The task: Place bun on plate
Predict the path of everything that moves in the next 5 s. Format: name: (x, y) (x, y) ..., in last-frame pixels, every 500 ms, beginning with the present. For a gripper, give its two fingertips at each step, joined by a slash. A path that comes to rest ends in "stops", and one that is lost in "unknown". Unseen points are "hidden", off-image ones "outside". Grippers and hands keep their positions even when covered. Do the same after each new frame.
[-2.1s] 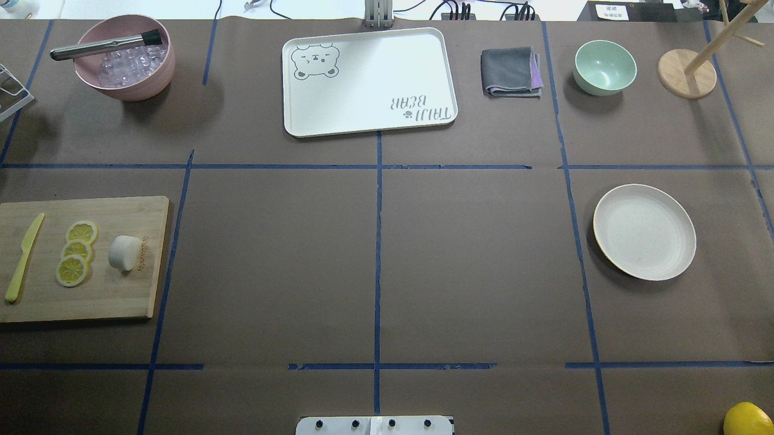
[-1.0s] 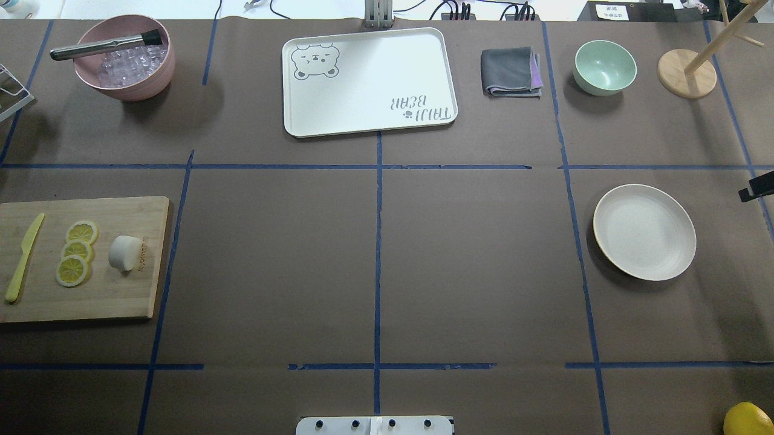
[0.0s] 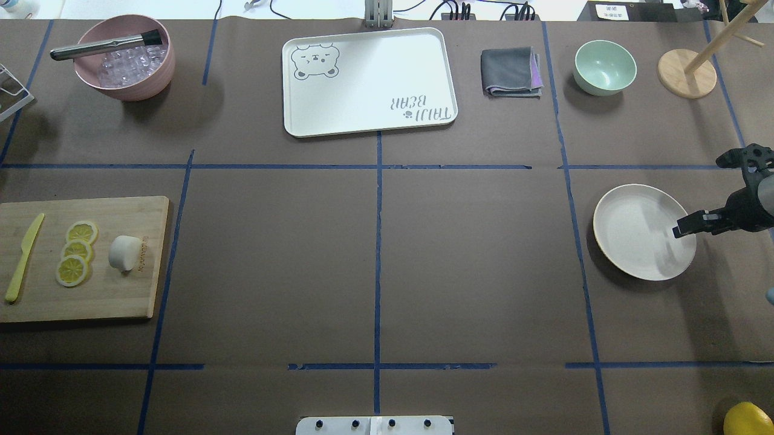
round white plate: (645, 232) (646, 236) (607, 223) (513, 206) (405, 218) (378, 239) stops
robot's right gripper: (674, 233)/(710, 230) (683, 234)/(690, 233) (657, 220)/(659, 220) (560, 202)/(562, 202) (451, 221)/(453, 222) (425, 243)/(427, 243) (417, 236)/(439, 239) (484, 169)/(530, 169) (649, 123)/(694, 114) outside outside

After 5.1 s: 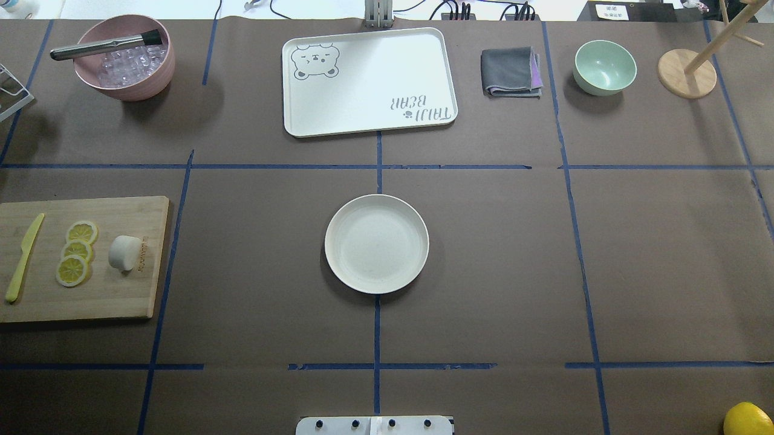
white bun: (125, 253) (125, 253) (125, 253) (125, 253) (125, 253) (124, 253) (129, 250) (164, 243) (259, 238) (355, 233) (381, 239)
robot's left gripper: outside outside outside (54, 216)/(101, 221) (88, 233)/(131, 240) (101, 241)/(142, 249) (122, 246)/(134, 249) (160, 228)/(166, 229) (269, 203)/(277, 202) (369, 218)/(380, 217) (368, 238)/(392, 234)

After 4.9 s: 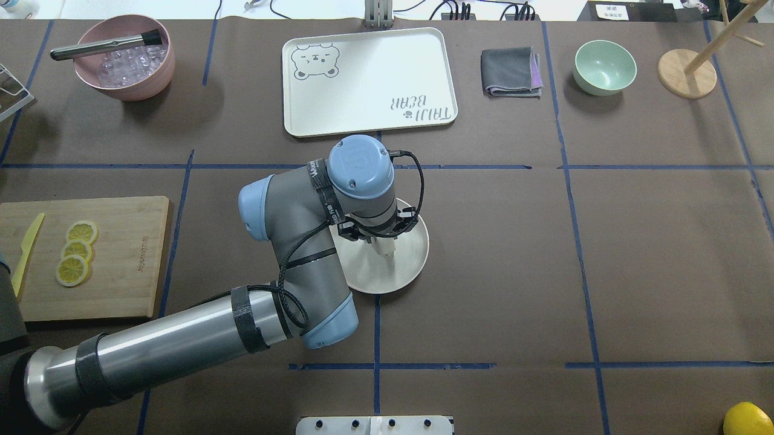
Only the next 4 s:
robot's left gripper: (369, 237)/(392, 233) (338, 227)/(383, 222) (212, 179)/(261, 187) (24, 133)/(71, 148) outside outside outside stops

